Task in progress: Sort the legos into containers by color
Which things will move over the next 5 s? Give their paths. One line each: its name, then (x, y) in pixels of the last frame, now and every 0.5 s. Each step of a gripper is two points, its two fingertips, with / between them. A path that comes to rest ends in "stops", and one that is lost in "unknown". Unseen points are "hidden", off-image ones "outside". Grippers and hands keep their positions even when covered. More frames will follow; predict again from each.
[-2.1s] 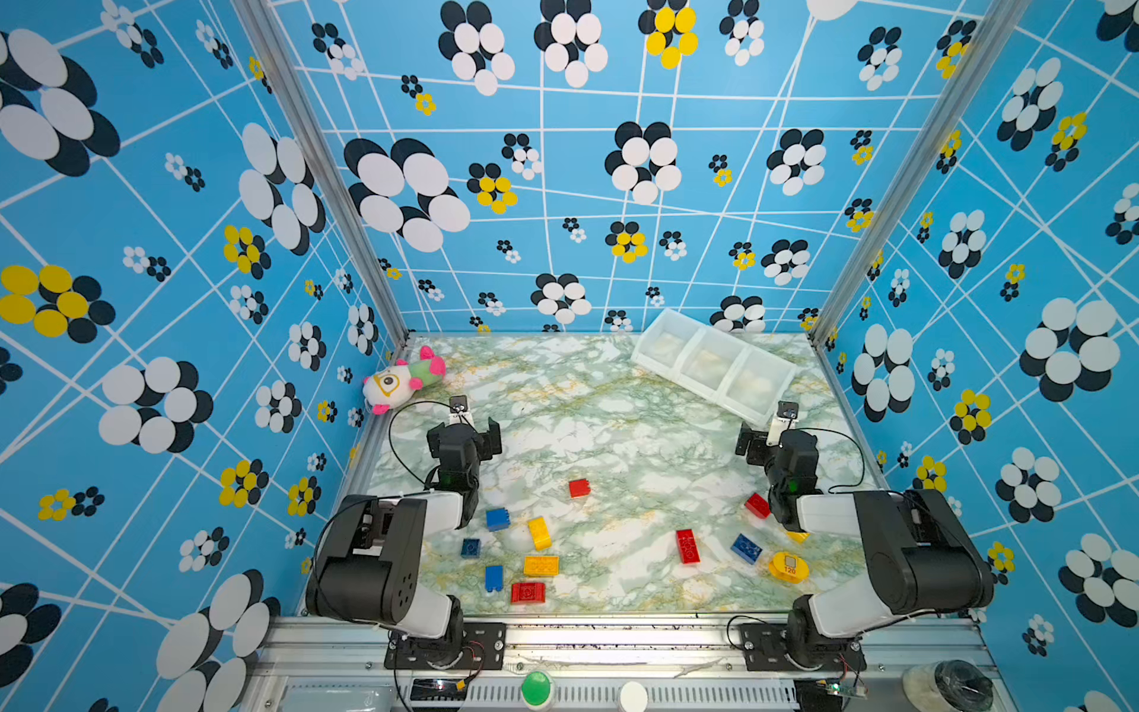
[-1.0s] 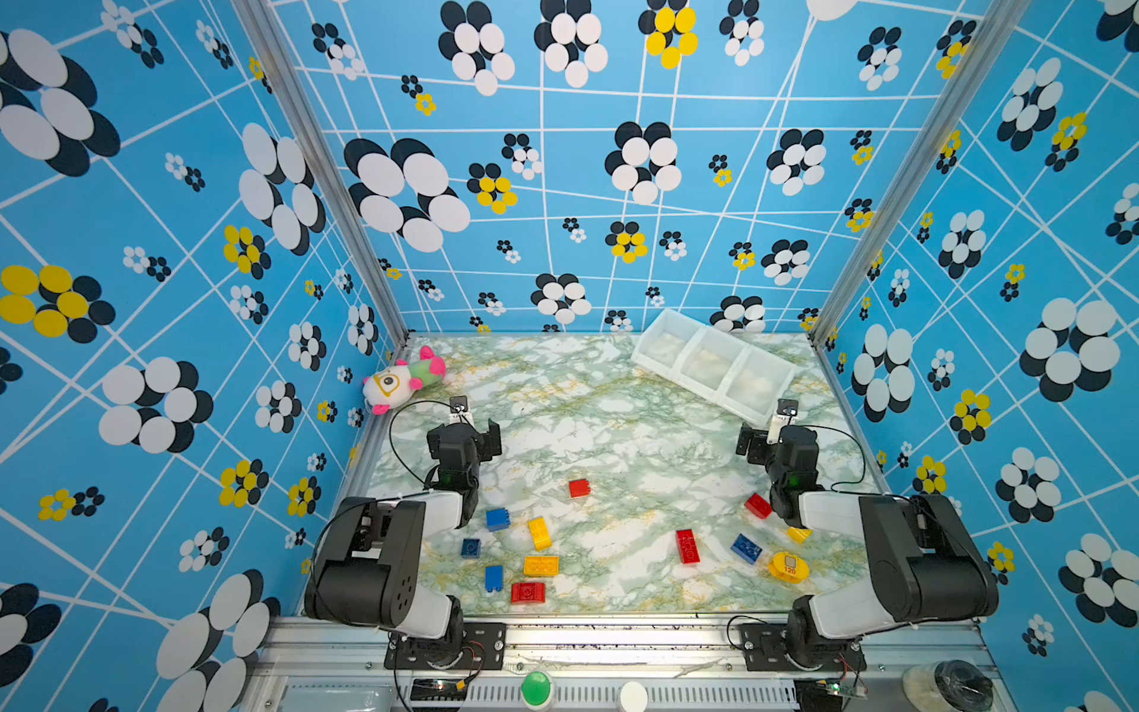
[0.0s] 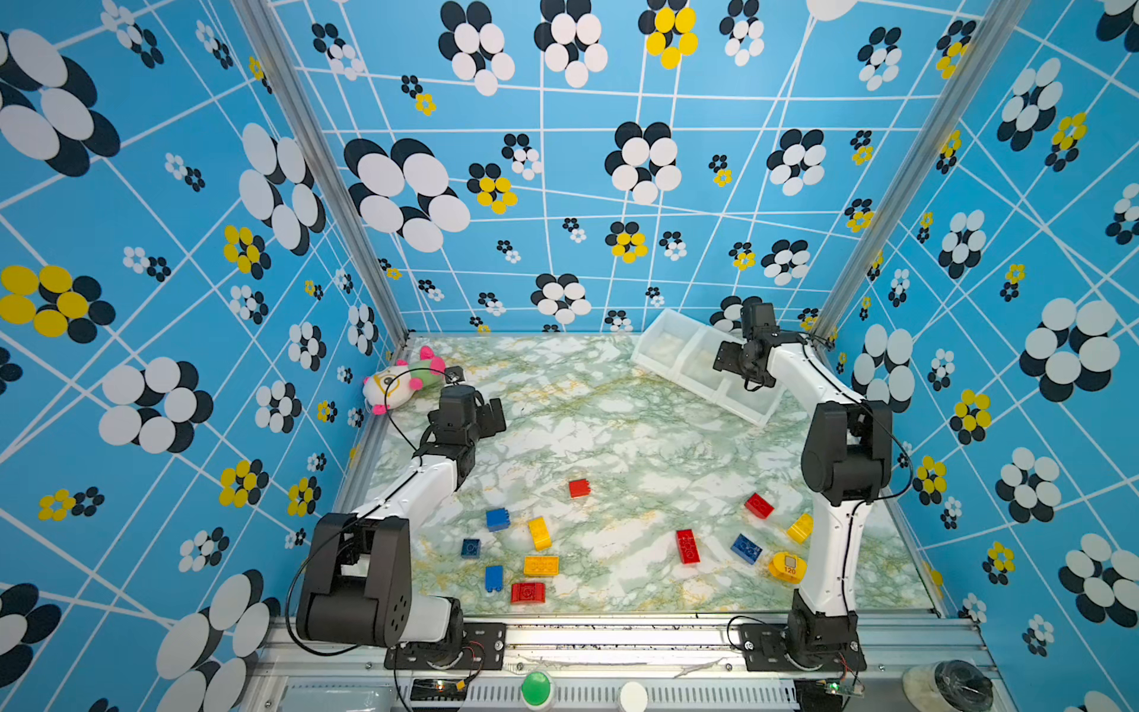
white three-compartment tray: (714, 367) (709, 367) (680, 379) (633, 402) (607, 417) stops
robot's left gripper: (452, 412)/(495, 404) (456, 415)/(498, 407) (459, 417)/(500, 409) (458, 418)/(501, 410) (464, 423)/(508, 416) (481, 428)/(525, 424) (486, 429)/(531, 426) stops
robot's right gripper: (721, 362)/(757, 374) (719, 378)/(735, 383) (698, 391)/(707, 393) (649, 418)/(658, 417) (623, 431)/(634, 430) (627, 425)/(663, 422) (725, 466)/(770, 475) (729, 485)/(774, 500) (726, 493)/(768, 511) (733, 500)/(771, 514) (738, 504)/(767, 511)

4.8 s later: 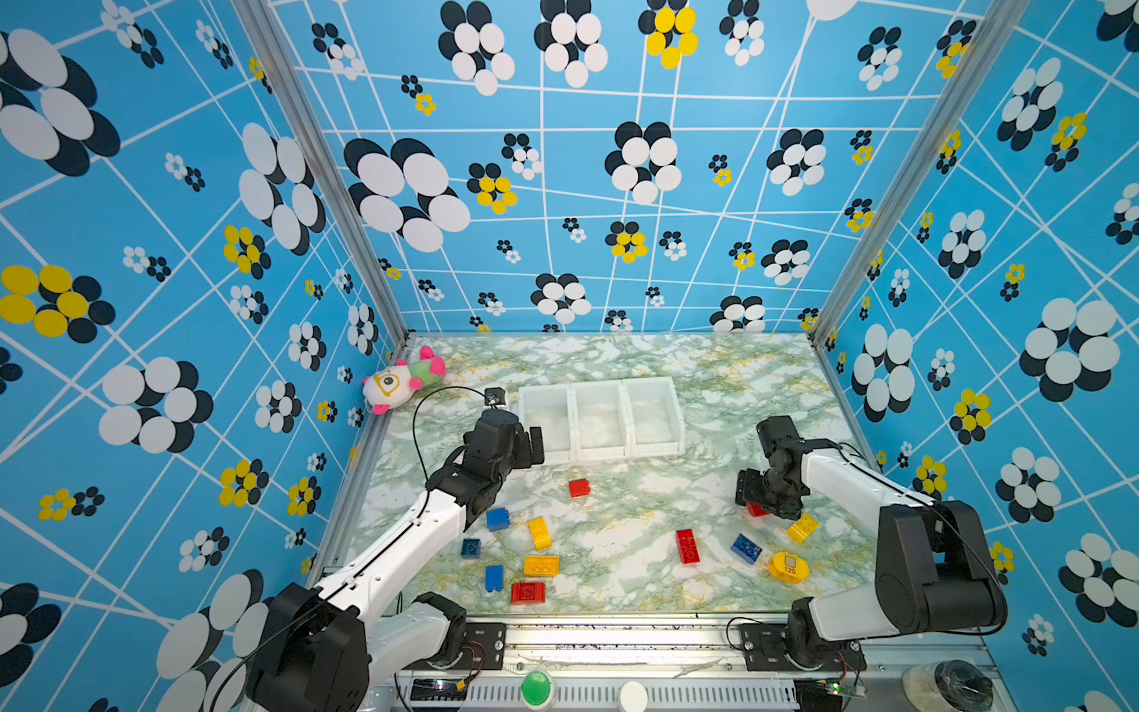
red lego brick: (756, 506) (753, 504) (744, 490) hidden hidden (651, 420) stops
robot's left gripper: (493, 435)/(537, 432) (492, 435)/(537, 432) (492, 435)/(537, 432) (492, 446)/(536, 442) (490, 468)/(535, 461) (488, 476)/(533, 468) stops
robot's right gripper: (739, 502)/(773, 512) (738, 505)/(756, 508) (732, 492)/(747, 494) (683, 428)/(697, 429) (641, 405)/(654, 404) (637, 415)/(658, 415) (642, 420)/(665, 420) (663, 454)/(694, 455) (698, 507)/(741, 513) (711, 532)/(757, 545) (713, 539)/(754, 553)

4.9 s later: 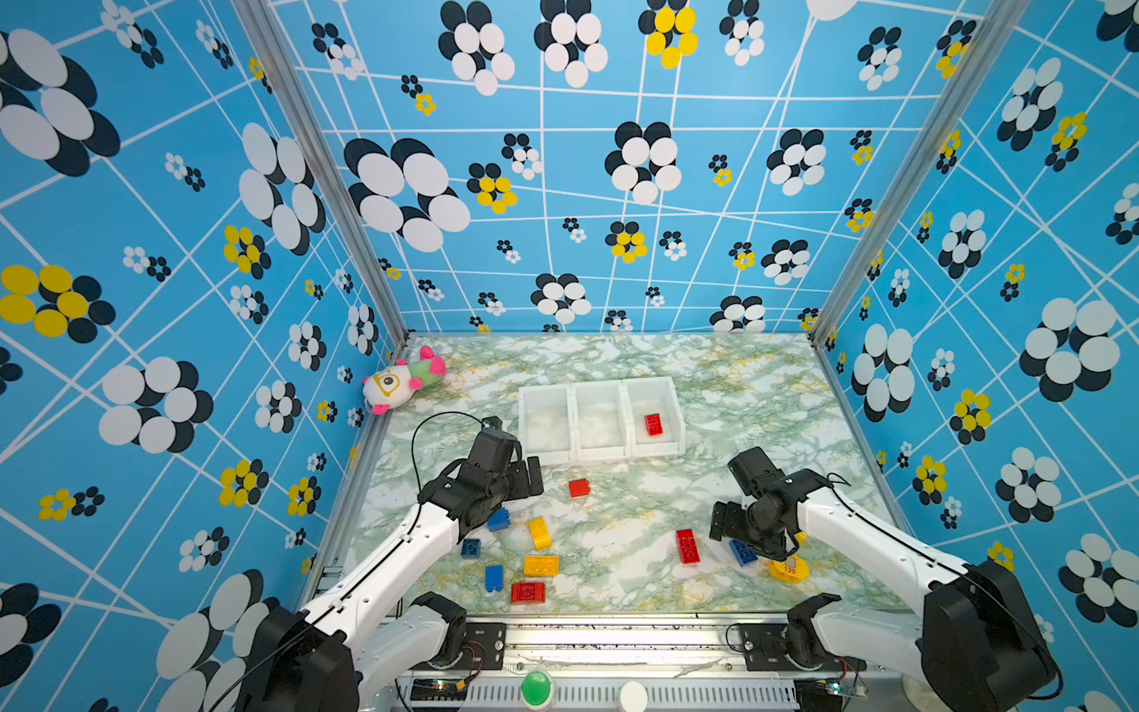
dark blue lego brick: (744, 550) (740, 550) (734, 544) (712, 510) (649, 448) hidden hidden (603, 427) stops
robot's right gripper: (712, 536)/(755, 551) (720, 546)/(749, 553) (728, 549)/(743, 552) (704, 507)/(718, 509) (638, 444)/(651, 445) (593, 410)/(605, 410) (589, 422)/(607, 421) (590, 423)/(614, 423) (611, 430)/(639, 431) (683, 475)/(715, 484) (735, 519)/(776, 545)

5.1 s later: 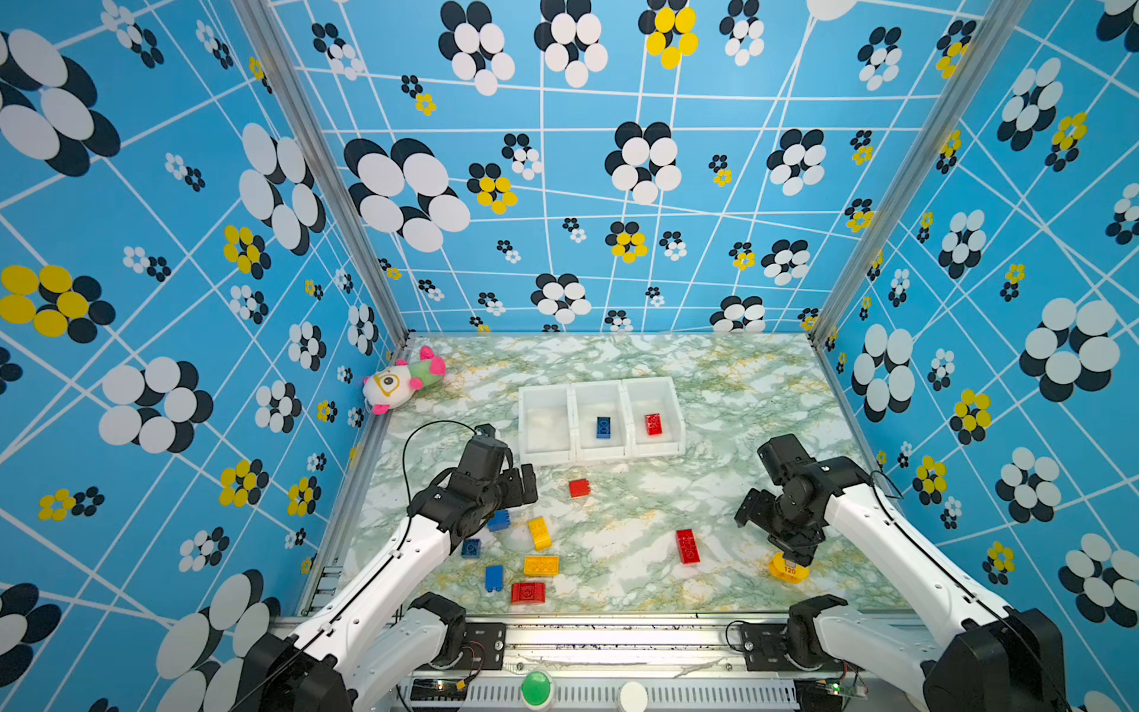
rounded yellow lego piece: (788, 566) (788, 566) (787, 567) hidden hidden (828, 545) stops
yellow lego brick: hidden hidden hidden hidden hidden (803, 527) (803, 527) (803, 527) (802, 528) (791, 520) (736, 490)
robot's right gripper: (742, 526)/(784, 555) (767, 546)/(799, 587) (772, 549)/(793, 585) (776, 559)/(789, 584) (775, 541)/(790, 565) (801, 521)/(823, 560) (799, 503)/(824, 536) (790, 510)/(811, 538) (793, 517)/(810, 538) (789, 523)/(801, 536) (734, 482)/(747, 491)

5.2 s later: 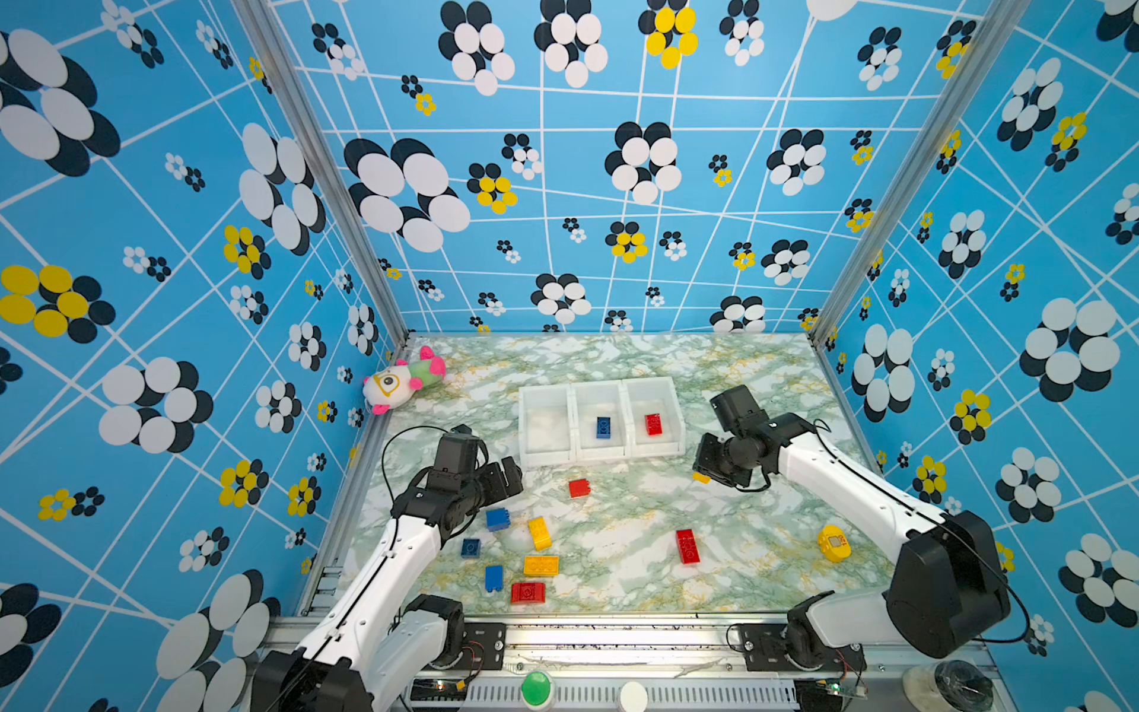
yellow lego brick: (703, 473) (605, 429) (561, 423) (544, 431) (546, 440) (546, 440) (546, 440) (546, 440) (546, 440) (546, 440) hidden
robot's left gripper: (480, 488)/(520, 473) (479, 493)/(519, 475) (477, 497)/(518, 480) (474, 499)/(515, 481) (477, 499)/(519, 485) (476, 508)/(514, 500) (480, 513)/(513, 507) (485, 518)/(514, 514) (490, 524)/(510, 520) (503, 506)/(523, 503) (557, 449)/(577, 449)
robot's right gripper: (694, 466)/(707, 473) (597, 431)/(611, 432) (539, 420)/(552, 420) (532, 428)/(549, 427) (529, 430)/(554, 428) (546, 422)/(581, 417) (603, 469)/(642, 469) (613, 468)/(652, 472) (614, 468)/(653, 472) (624, 473)/(663, 479) (638, 477)/(676, 486)

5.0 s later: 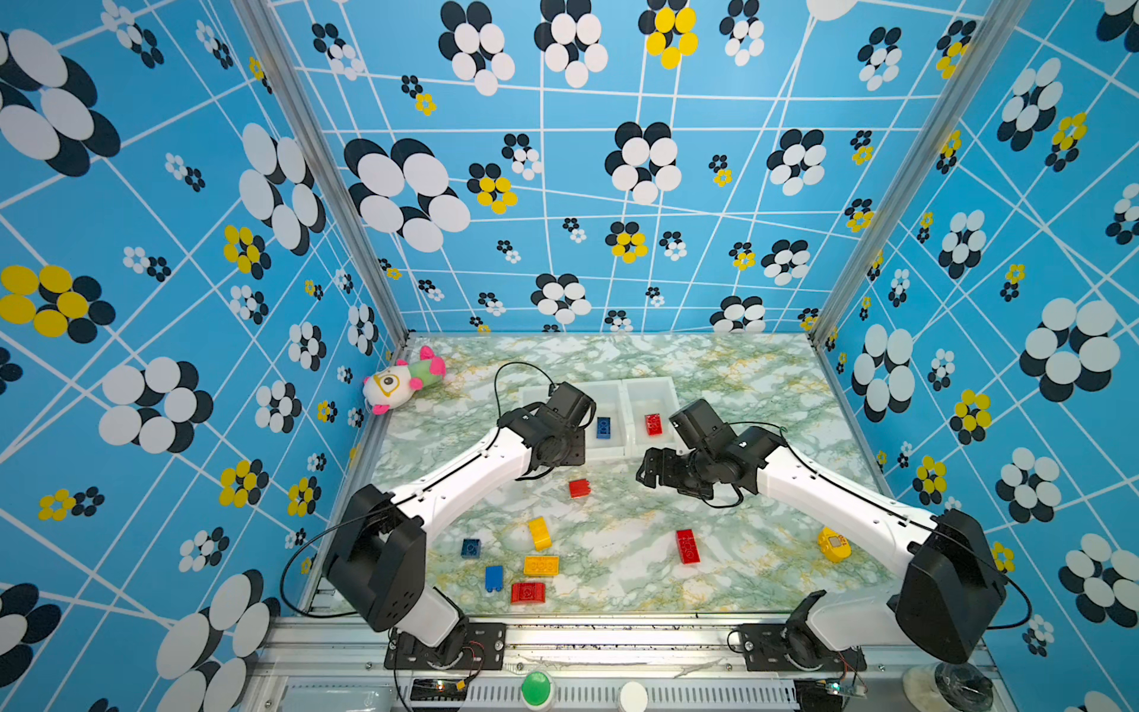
robot's left gripper: (557, 449)/(577, 449) (593, 416)/(612, 418) (593, 413)/(610, 415) (588, 411)/(614, 413) (588, 408)/(616, 410) (578, 413)/(609, 414) (561, 430)/(598, 429) (547, 442)/(585, 439) (544, 445)/(582, 441) (542, 449)/(579, 445) (537, 458)/(575, 453)
robot's right gripper: (638, 477)/(676, 486) (642, 472)/(680, 483) (645, 474)/(683, 485) (646, 476)/(685, 487) (649, 480)/(689, 491) (666, 507)/(708, 516) (678, 534)/(722, 538) (679, 548)/(713, 547) (680, 551)/(700, 550) (679, 539)/(694, 538) (666, 464)/(680, 463)

